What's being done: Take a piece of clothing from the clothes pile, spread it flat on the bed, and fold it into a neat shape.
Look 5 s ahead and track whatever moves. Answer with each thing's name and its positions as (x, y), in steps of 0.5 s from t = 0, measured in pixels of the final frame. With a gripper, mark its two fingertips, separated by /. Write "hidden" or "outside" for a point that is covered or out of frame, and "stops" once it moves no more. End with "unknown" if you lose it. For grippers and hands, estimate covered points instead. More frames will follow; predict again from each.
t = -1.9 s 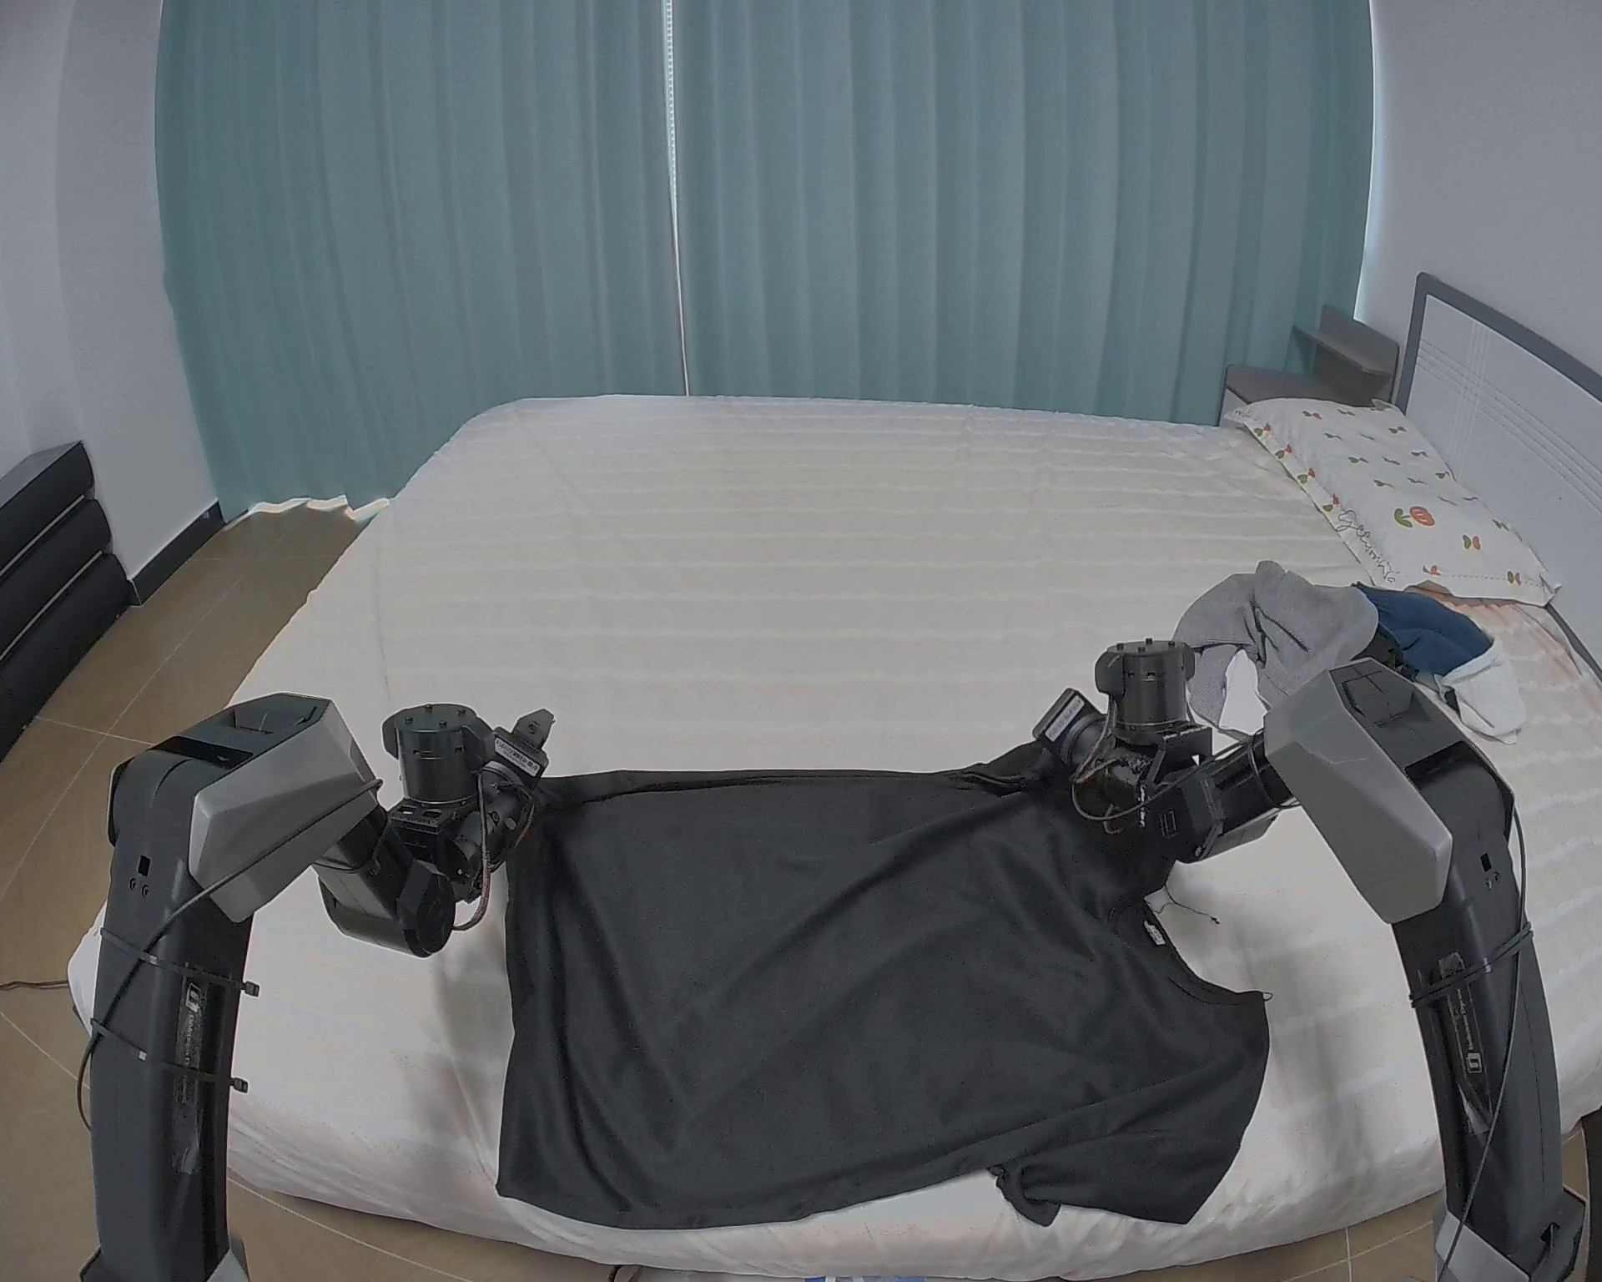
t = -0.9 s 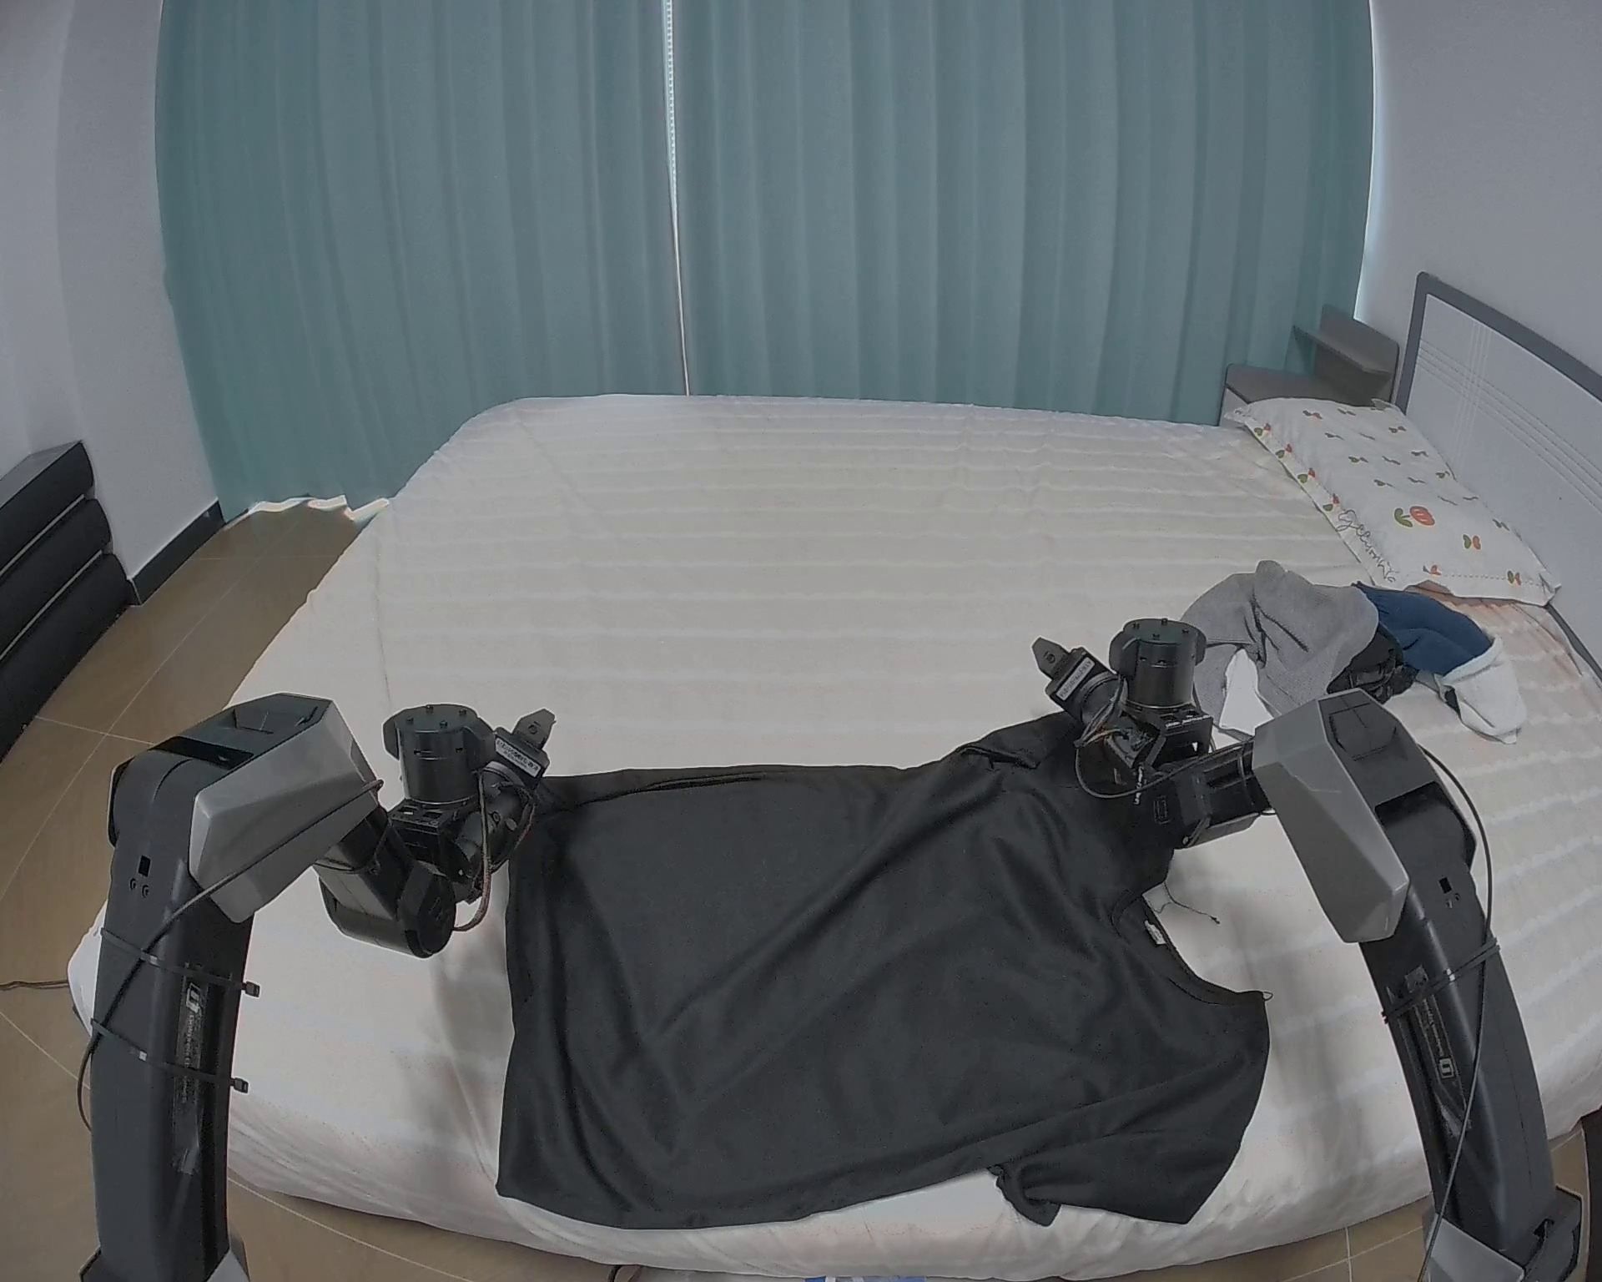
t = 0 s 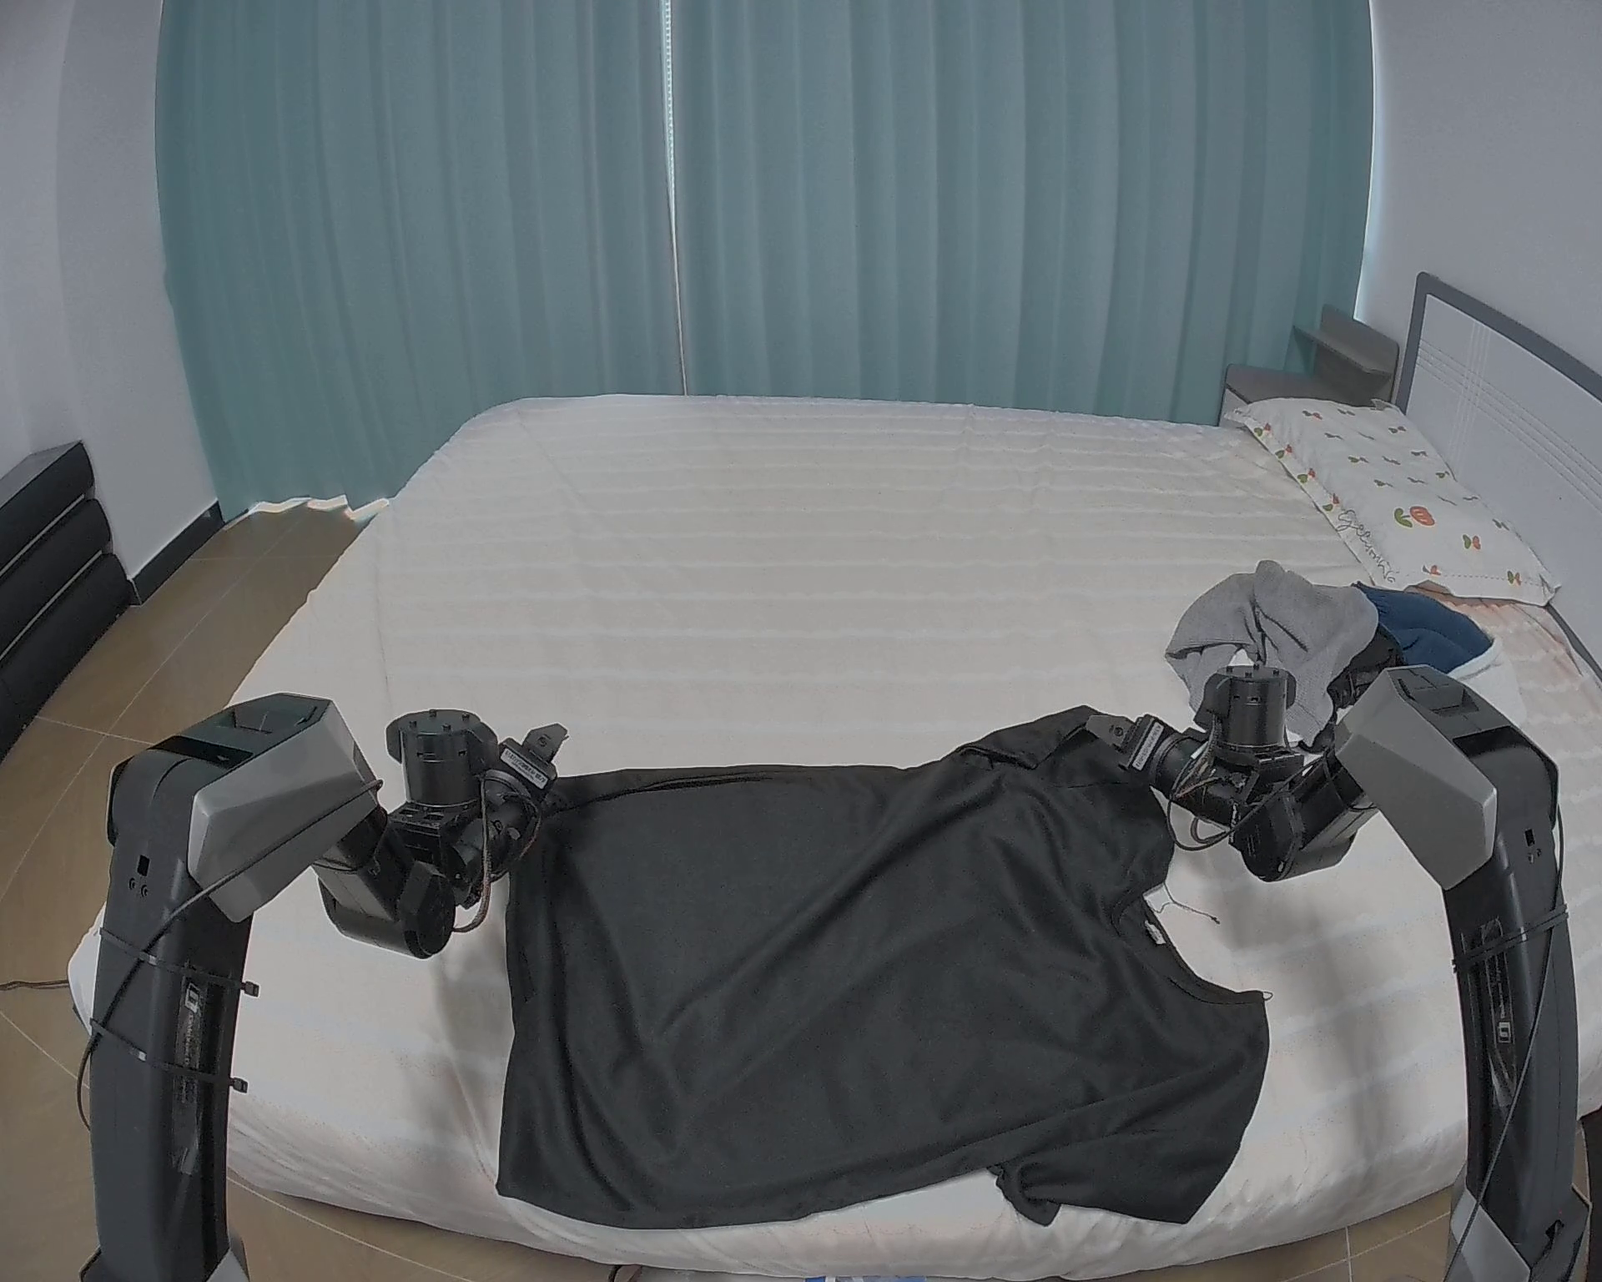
robot's left gripper: (513, 813)/(560, 736) (514, 812)/(561, 734) (514, 810)/(562, 733) (486, 791)/(530, 712) (500, 801)/(545, 722) (560, 805)/(610, 724) (569, 834)/(628, 760) (545, 805)/(614, 740) (525, 736)/(573, 660) (498, 752)/(538, 673) (517, 783)/(568, 710)
robot's right gripper: (1098, 714)/(1164, 757) (1122, 750)/(1131, 755) (1153, 700)/(1157, 703) (1148, 724)/(1153, 727) (1102, 704)/(1166, 752) (1103, 701)/(1167, 750) (1102, 721)/(1168, 770) stops

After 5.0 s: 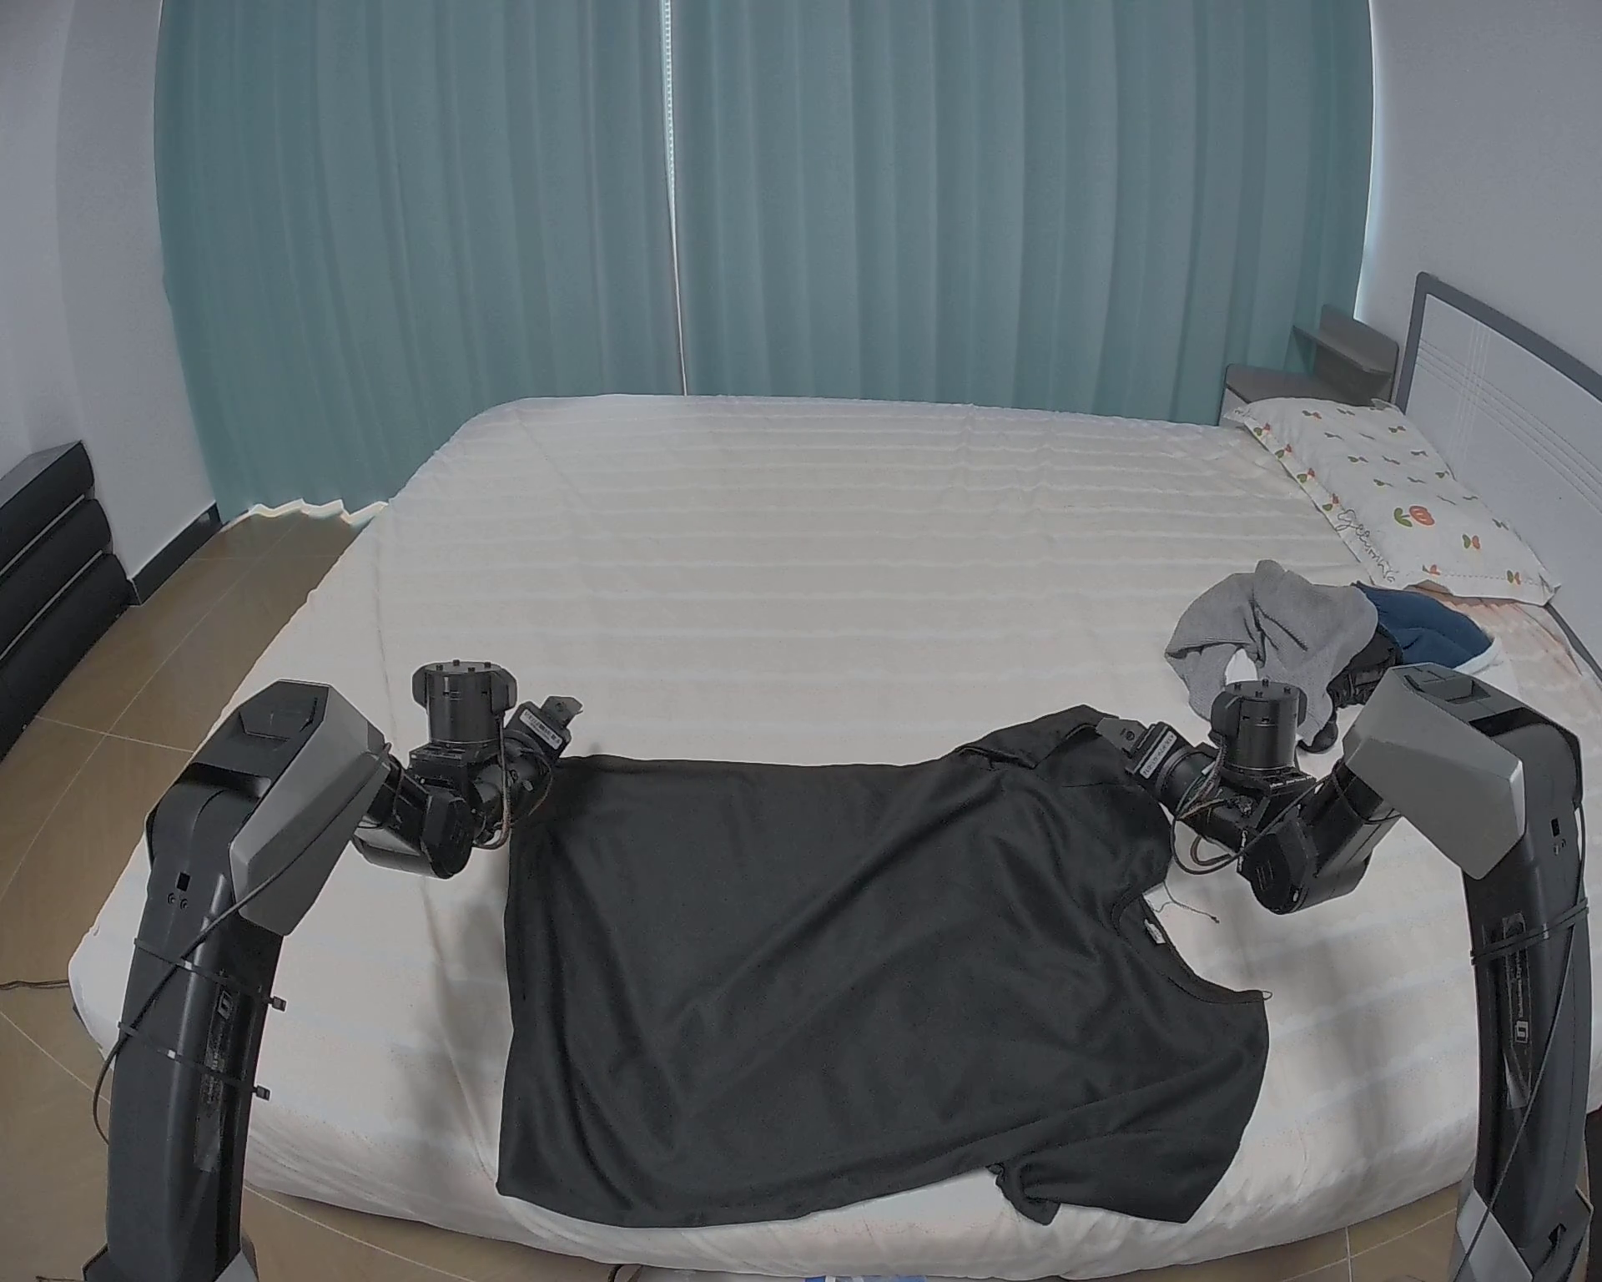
black T-shirt: (861, 969) (861, 967) (861, 966) (861, 966) (861, 966) (861, 966) (865, 940) (870, 903) (874, 881) (874, 902) (874, 907)
robot's left gripper: (517, 783)/(568, 710) (530, 773)/(545, 755) (514, 744)/(517, 740) (517, 753)/(519, 749) (517, 757)/(520, 753) (519, 757)/(522, 753) (516, 730)/(519, 726) (509, 662)/(511, 658) (512, 651)/(515, 647) (518, 692)/(534, 669) (493, 750)/(543, 679)
robot's right gripper: (1109, 717)/(1169, 772) (1103, 724)/(1164, 779) (1081, 742)/(1150, 781) (1075, 739)/(1143, 777) (1095, 743)/(1156, 788) (1095, 750)/(1153, 793) (1145, 718)/(1148, 721) (1170, 626)/(1173, 629) (1170, 629)/(1173, 632) (1144, 668)/(1165, 684) (1150, 664)/(1211, 714)

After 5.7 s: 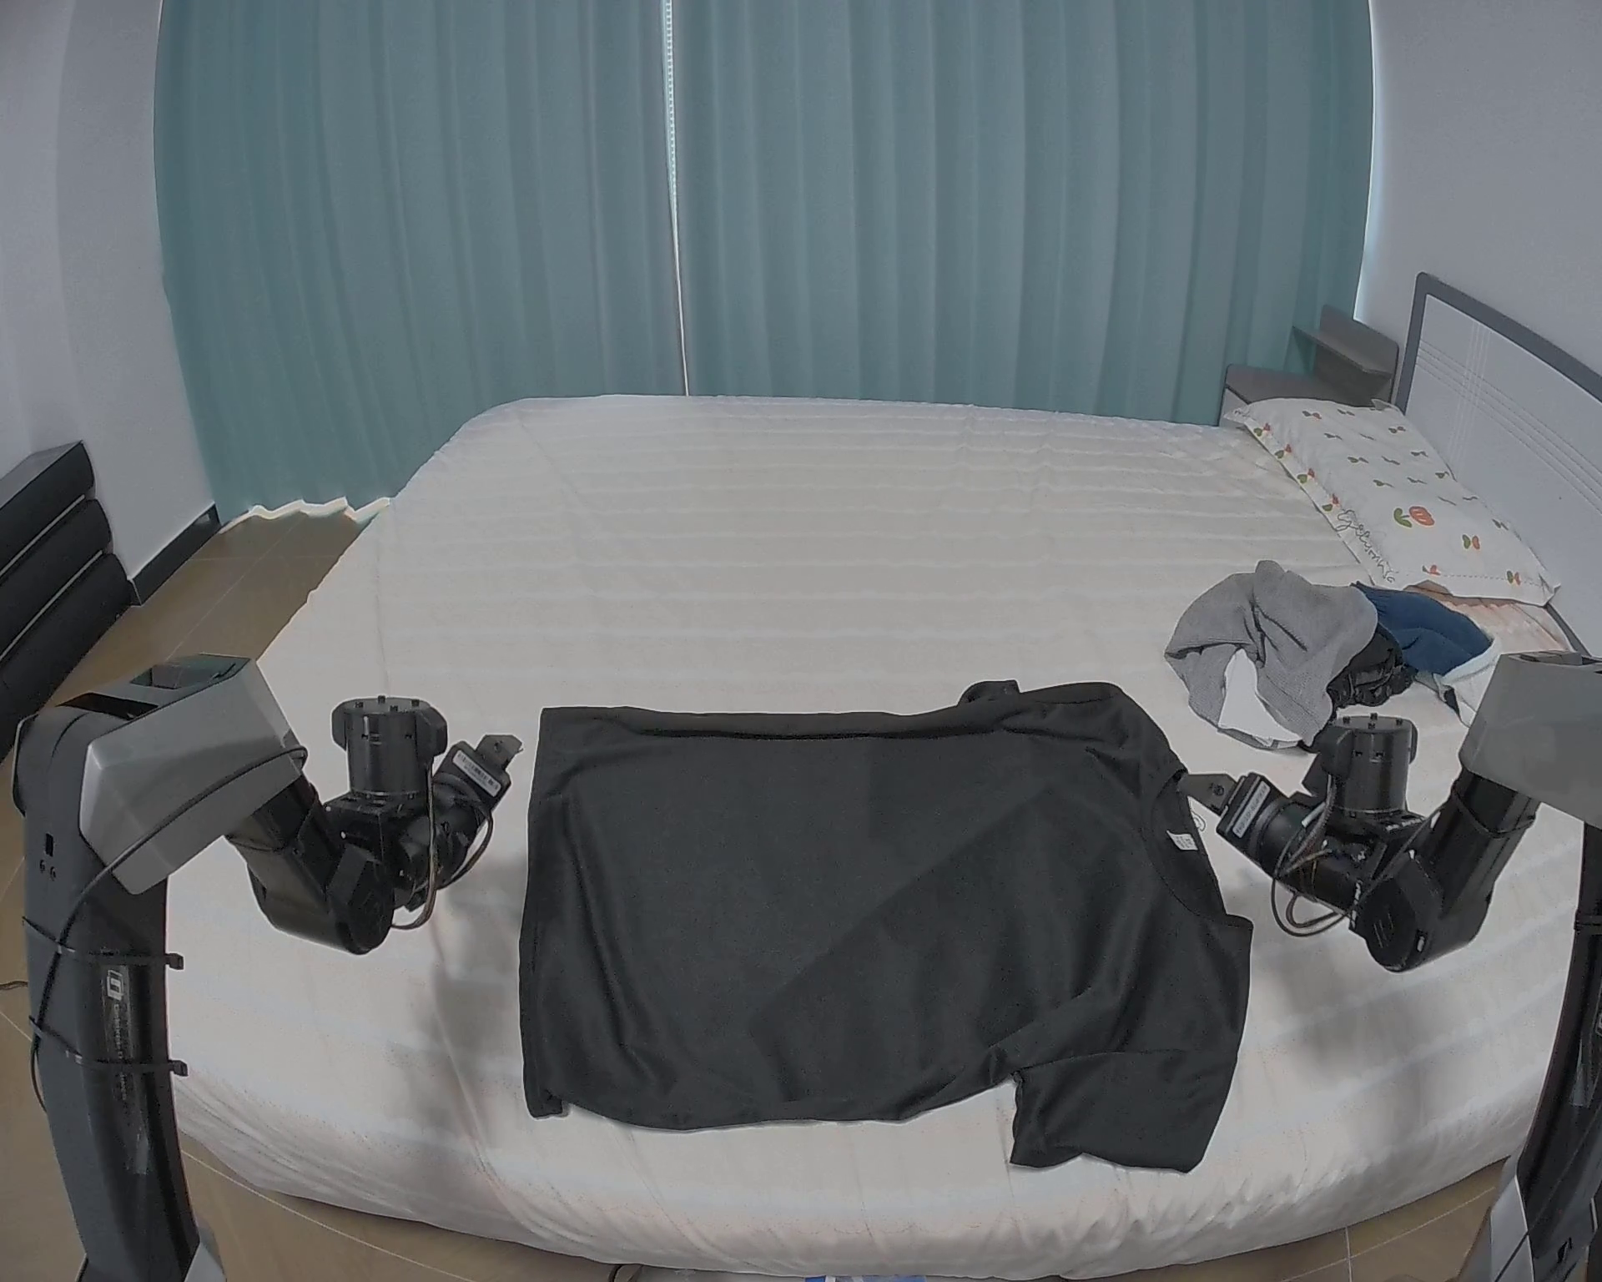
black T-shirt: (874, 914) (874, 874) (874, 848) (840, 849) (826, 859) stops
robot's left gripper: (461, 835)/(517, 754) (478, 991)/(540, 913) (493, 1030)/(555, 954) (507, 1040)/(573, 967) (525, 1025)/(590, 947) (490, 1024)/(565, 956) (424, 1011)/(504, 947) (450, 1030)/(511, 984) (481, 1005)/(485, 1001) stops
robot's right gripper: (1190, 777)/(1256, 833) (1205, 892)/(1254, 956) (1191, 946)/(1237, 1011) (1167, 974)/(1218, 1034) (1165, 976)/(1217, 1036) (1163, 978)/(1216, 1039) (1164, 981)/(1217, 1041) (1147, 1001)/(1204, 1057) (1115, 975)/(1176, 1026) (1119, 921)/(1125, 926) (1114, 867)/(1117, 870)

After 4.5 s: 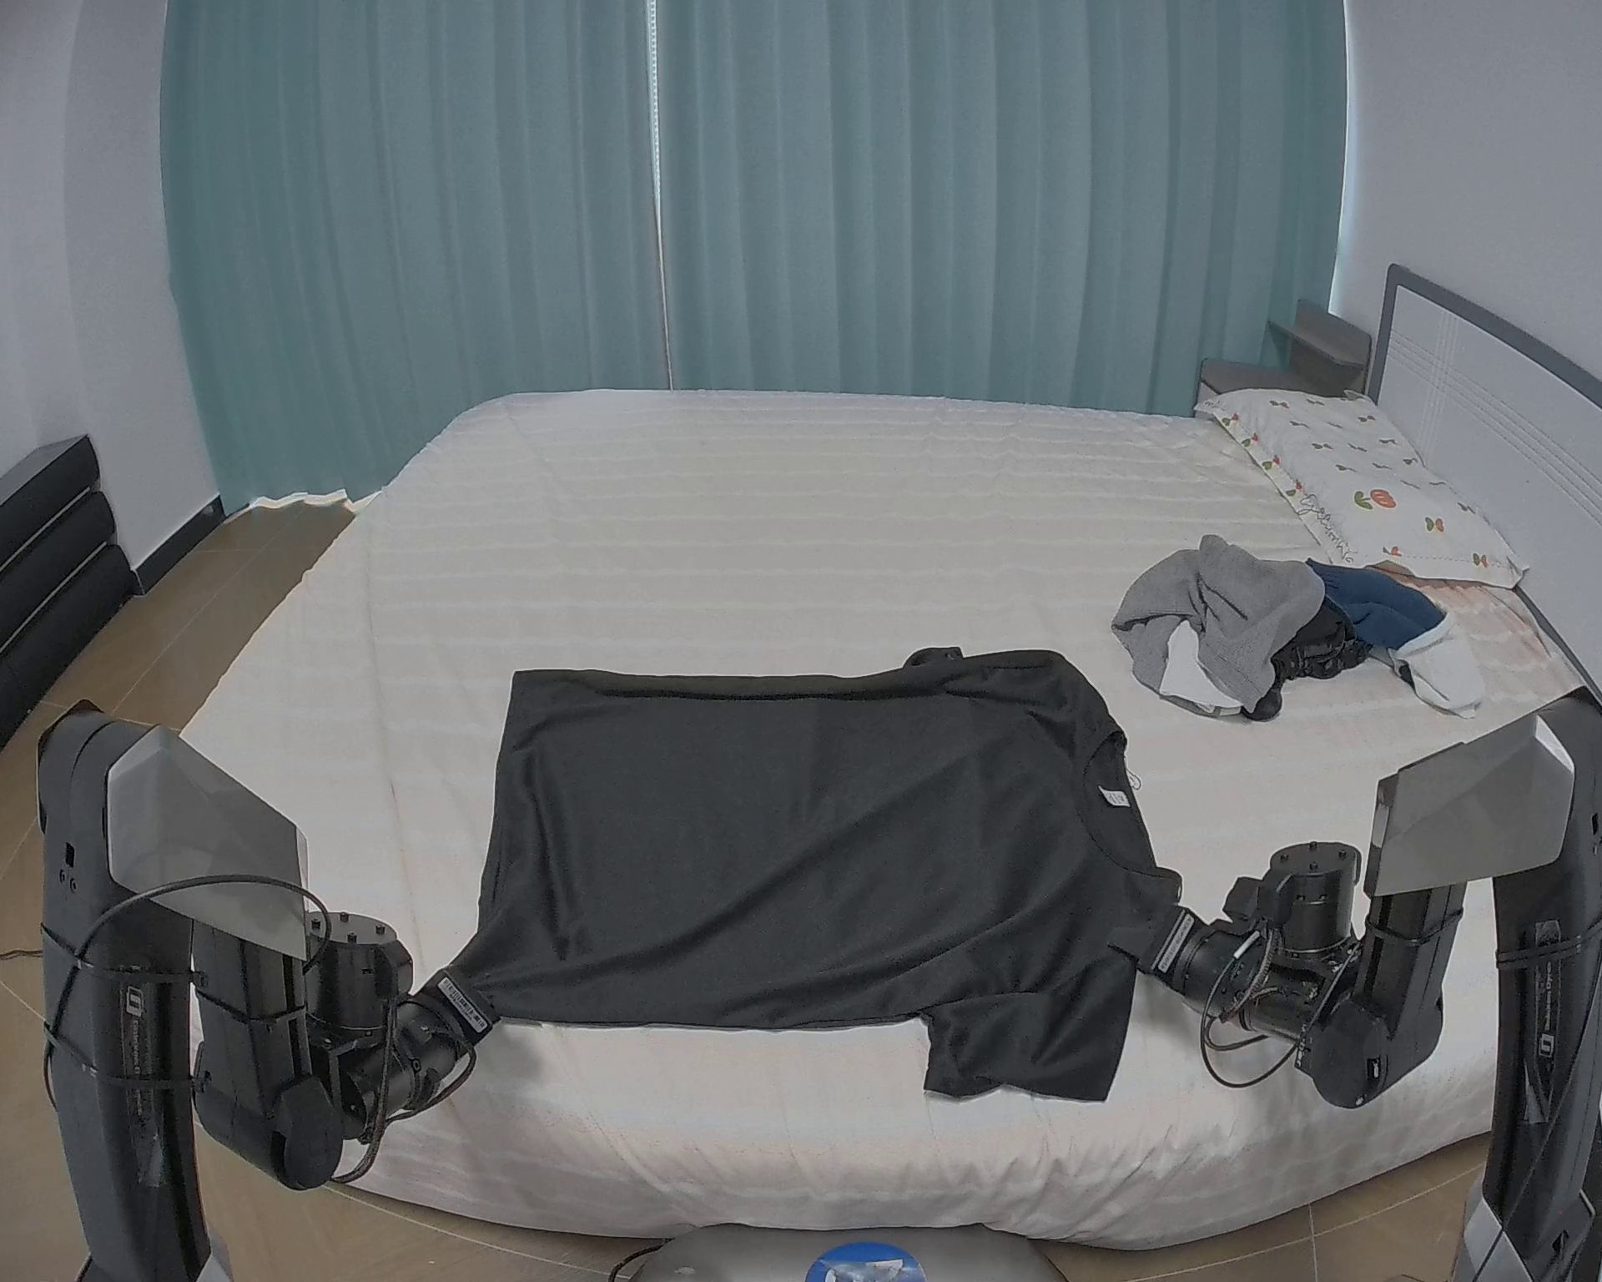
robot's right gripper: (1119, 921)/(1125, 926) (1114, 867)/(1117, 870) (1112, 850)/(1115, 853) (1104, 819)/(1150, 870) (1118, 896)/(1172, 928) (1068, 999)/(1128, 1010) (1048, 999)/(1107, 1009) (1090, 1013)/(1093, 1013) (1130, 1035)/(1133, 1035) (1075, 1015)/(1137, 1025) (1044, 1007)/(1099, 1013)

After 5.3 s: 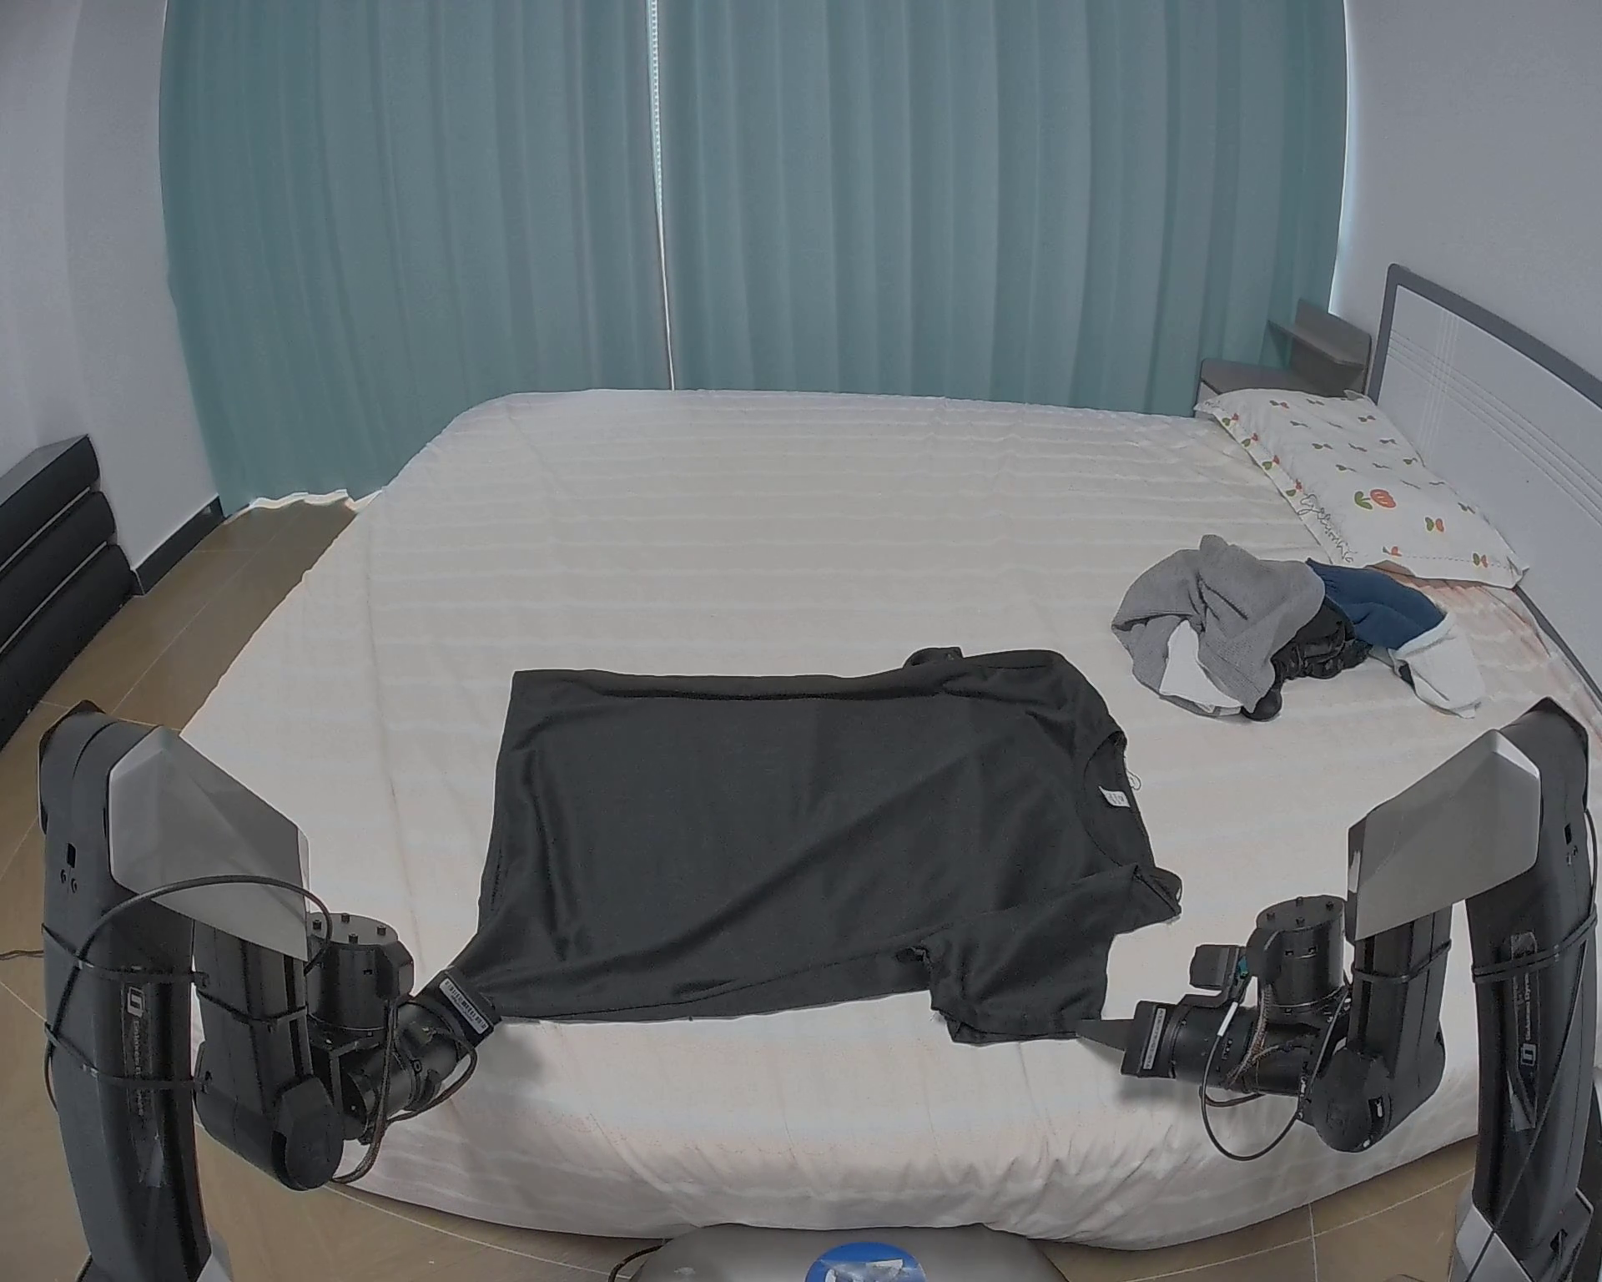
black T-shirt: (818, 841) (820, 852) (819, 866) (811, 887) (803, 904) stops
robot's left gripper: (481, 1007)/(485, 1003) (480, 1009)/(484, 1006) (449, 1042)/(454, 1041) (413, 1052)/(419, 1050) (422, 1095)/(428, 1094) (388, 1090)/(487, 1071) (397, 1039)/(468, 993) stops
robot's right gripper: (1084, 1015)/(1087, 1015) (1118, 1040)/(1122, 1041) (1149, 1082)/(1153, 1082) (1167, 1149)/(1171, 1149) (1188, 1164)/(1192, 1164) (1137, 1121)/(1214, 1115) (1101, 1089)/(1174, 1089) (1145, 1102)/(1149, 1102) (1137, 1102)/(1157, 1103) (1092, 1098)/(1169, 1101) (1127, 1101)/(1132, 1101)

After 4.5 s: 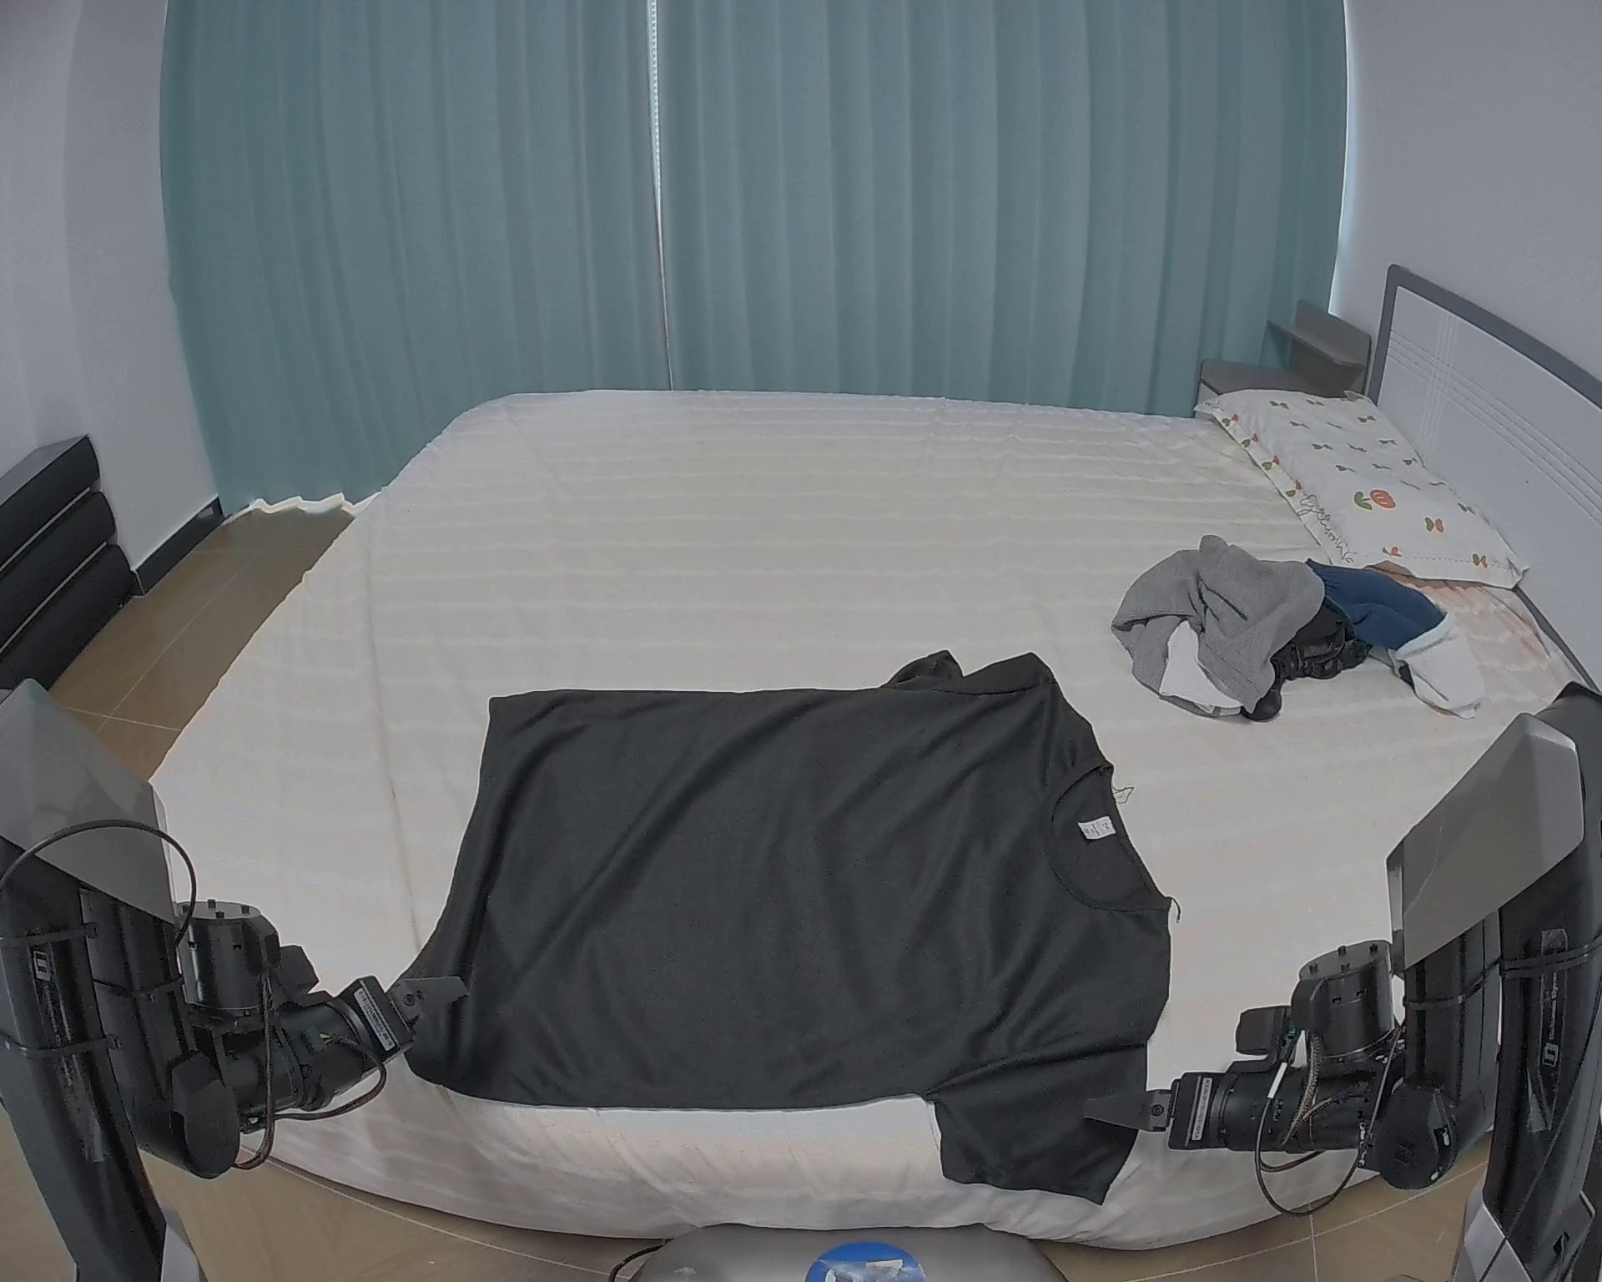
black T-shirt: (801, 904) (801, 904) (802, 904) (805, 907) (809, 908) (810, 906) (811, 904) (830, 888) (849, 873) stops
robot's left gripper: (391, 1037)/(459, 988) (393, 1040)/(461, 992) (392, 1045)/(461, 998) (390, 1054)/(463, 1013) (385, 1047)/(459, 1007) (380, 1030)/(454, 990) (390, 1026)/(461, 980) (397, 1038)/(451, 967) (431, 1041)/(493, 976) (444, 1005)/(513, 947) (448, 1004)/(452, 1001)
robot's right gripper: (1092, 1098)/(1169, 1101) (1127, 1101)/(1132, 1101) (1140, 1124)/(1144, 1124) (1148, 1151)/(1152, 1151) (1157, 1164)/(1162, 1163) (1115, 1138)/(1195, 1143) (1124, 1026)/(1173, 1073) stops

